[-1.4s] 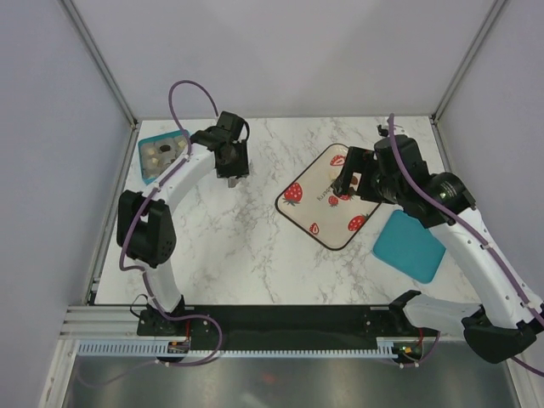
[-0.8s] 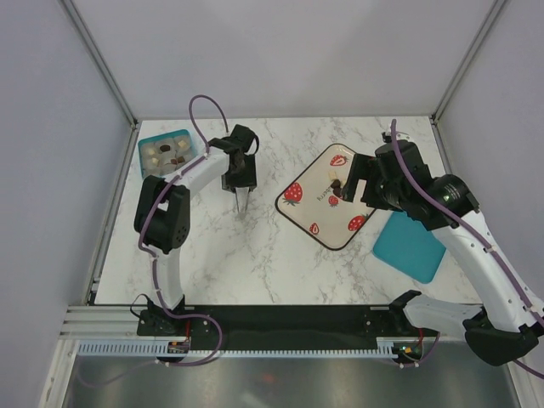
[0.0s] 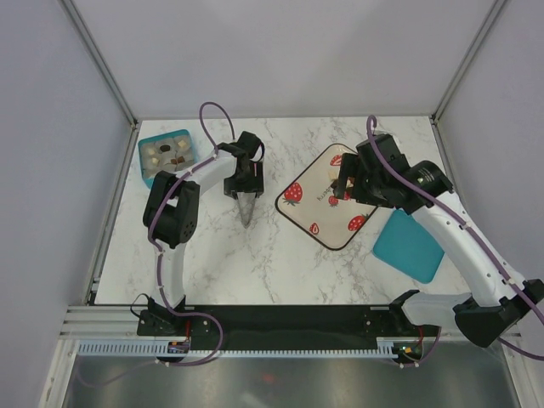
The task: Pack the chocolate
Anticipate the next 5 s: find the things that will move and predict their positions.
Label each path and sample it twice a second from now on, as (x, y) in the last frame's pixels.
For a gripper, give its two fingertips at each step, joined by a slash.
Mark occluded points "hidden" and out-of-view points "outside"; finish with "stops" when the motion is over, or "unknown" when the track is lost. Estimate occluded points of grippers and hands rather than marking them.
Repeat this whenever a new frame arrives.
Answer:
teal lid: (410, 246) (410, 246) (410, 246) (410, 246) (410, 244) (406, 222) (383, 159) (337, 112) (320, 94) (319, 93) (320, 102)
robot's left gripper: (237, 198)/(258, 196) (235, 191)/(261, 188) (224, 178)/(252, 175) (207, 162)/(236, 159) (195, 158)/(226, 154) (197, 151)/(229, 147) (218, 149)/(249, 146) (243, 140)/(261, 122) (277, 146)/(280, 122) (301, 138)/(296, 107) (301, 138)/(295, 107)
robot's right gripper: (338, 193)/(370, 199) (349, 182)/(378, 191) (383, 214)/(396, 221) (379, 222)/(391, 229) (381, 222)/(389, 227) (389, 204)/(389, 204) (372, 132)/(372, 132) (340, 89)/(340, 89) (328, 60)/(328, 60) (325, 70)/(325, 70) (323, 84)/(323, 84)

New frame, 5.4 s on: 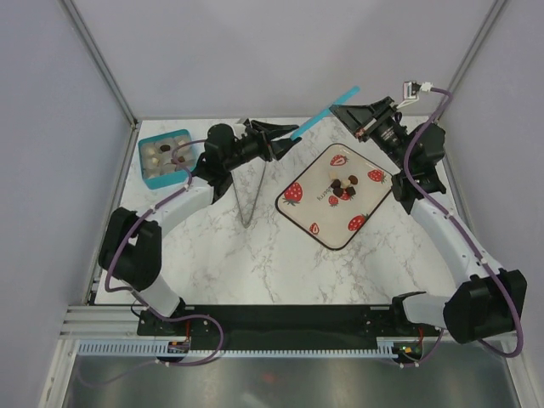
teal lid: (325, 113) (330, 117) (326, 120) (324, 121) (312, 119) (278, 107) (227, 121) (210, 128) (213, 137) (214, 139) (215, 144)
robot's left gripper: (300, 137)/(297, 126) (301, 130)/(300, 126) (298, 124)/(297, 122) (296, 122)/(295, 121) (287, 125)/(286, 124) (227, 141)/(226, 126) (146, 186)/(150, 169) (136, 192)/(142, 181) (131, 177)/(138, 166) (142, 183)/(147, 174) (151, 184)/(153, 180)
robot's right gripper: (332, 107)/(332, 107) (330, 141)/(334, 143) (333, 144)/(345, 154) (345, 136)/(355, 155) (344, 129)/(346, 137) (311, 116)/(311, 117) (246, 131)/(247, 131) (239, 132)/(240, 133) (243, 140)/(244, 141) (243, 142)/(244, 142) (245, 146)/(246, 146)

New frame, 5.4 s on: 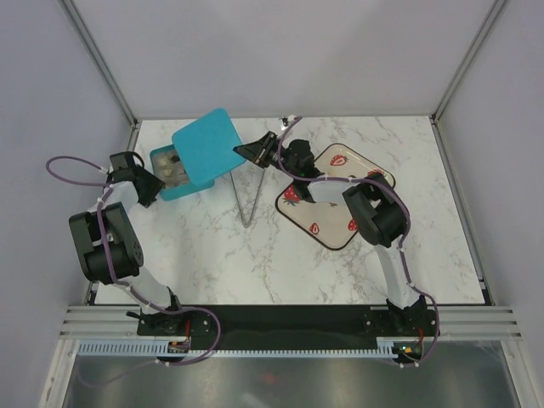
teal lid: (208, 147) (184, 156) (178, 163) stops
robot's left gripper: (155, 198)/(163, 187) (132, 184)/(139, 169) (140, 183)/(146, 171) (150, 187)/(154, 178) (150, 185)/(155, 175) (149, 183)/(154, 174) (150, 183)/(154, 175) (152, 183)/(156, 176) stops
robot's right gripper: (237, 149)/(238, 150) (210, 159)/(211, 160) (200, 165)/(201, 166) (202, 162)/(204, 163) (202, 162)/(203, 163) (201, 163)/(202, 164) (201, 165)/(202, 166) (201, 165)/(202, 166) (202, 165)/(203, 166) (202, 162)/(208, 166) (208, 160)/(218, 164)

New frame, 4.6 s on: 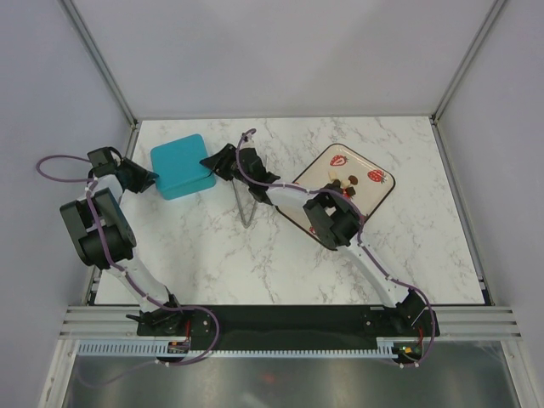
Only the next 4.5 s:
teal lid: (181, 161) (182, 162) (184, 161) (182, 160) (181, 172) (180, 178) stops
teal chocolate box: (184, 168) (184, 168) (185, 167) (183, 166) (181, 176) (180, 183) stops
robot's left gripper: (155, 180)/(157, 176) (155, 180)/(157, 175) (157, 178)/(159, 174) (156, 177)/(158, 173) (151, 179)/(155, 174) (144, 182)/(150, 175) (159, 164)/(166, 157) (178, 161)/(185, 156) (174, 152)/(193, 140) (200, 192)/(221, 190)
robot's right gripper: (203, 161)/(210, 166) (207, 160)/(218, 163) (205, 160)/(216, 163) (210, 162)/(212, 162) (208, 177)/(209, 177) (211, 186)/(217, 186) (230, 153)/(234, 153) (238, 163)/(243, 163) (248, 151)/(271, 152) (294, 175)/(322, 177)

